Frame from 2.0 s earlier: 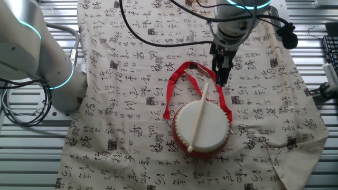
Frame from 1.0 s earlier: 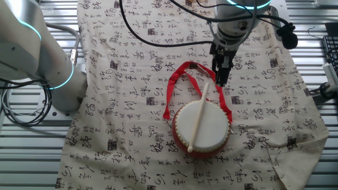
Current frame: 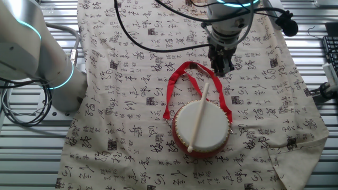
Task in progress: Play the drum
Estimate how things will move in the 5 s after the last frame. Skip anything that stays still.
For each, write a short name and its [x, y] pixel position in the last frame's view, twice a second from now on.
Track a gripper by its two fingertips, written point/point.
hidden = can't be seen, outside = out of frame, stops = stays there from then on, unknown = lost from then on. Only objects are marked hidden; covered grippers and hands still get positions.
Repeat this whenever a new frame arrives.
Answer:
gripper: [214, 66]/[217, 75] [216, 71]/[216, 71] [216, 70]/[216, 70] [216, 69]/[216, 69] [215, 69]/[215, 69] [215, 68]/[215, 68] [213, 63]/[213, 63] [209, 60]/[209, 60] stops

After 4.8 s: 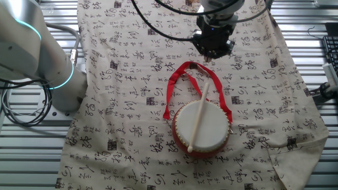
gripper: [208, 60]/[208, 60] [205, 60]/[209, 61] [204, 60]/[209, 62] [204, 64]/[210, 66] [201, 64]/[212, 68] [198, 68]/[209, 71] [199, 68]/[210, 72] [198, 68]/[209, 72] [198, 68]/[209, 72] [198, 68]/[209, 72] [201, 69]/[207, 71]

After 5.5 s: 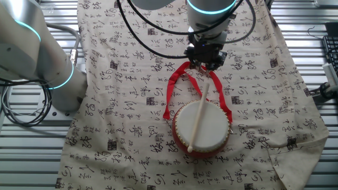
gripper: [201, 69]/[206, 71] [201, 69]/[207, 71] [200, 69]/[206, 70] [201, 69]/[206, 70] [197, 71]/[203, 72] [198, 72]/[203, 73] [197, 73]/[203, 75] [200, 74]/[205, 75] [201, 76]/[207, 77] stops

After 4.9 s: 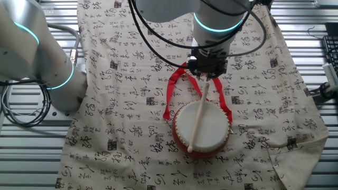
gripper: [201, 78]/[206, 79] [201, 79]/[207, 80] [203, 78]/[209, 79] [198, 78]/[213, 80] [199, 80]/[211, 82] [199, 80]/[211, 82] [199, 81]/[211, 82] [199, 82]/[211, 83] [199, 83]/[211, 84] stops

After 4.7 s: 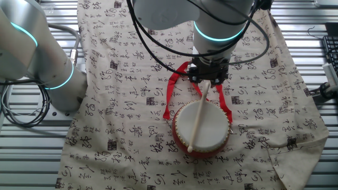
gripper: [199, 84]/[211, 86] [198, 85]/[210, 87] [198, 86]/[210, 87] [198, 86]/[210, 87] [198, 86]/[210, 87] [197, 86]/[209, 88] [196, 87]/[208, 88] [198, 87]/[206, 88] stops

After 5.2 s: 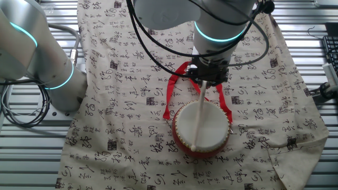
wooden drumstick: [199, 116] [200, 110] [202, 103] [203, 100] stops
gripper: [202, 85]/[206, 86] [205, 79]/[208, 79] [207, 74]/[211, 75] [208, 73]/[212, 74] [210, 70]/[214, 71] stops

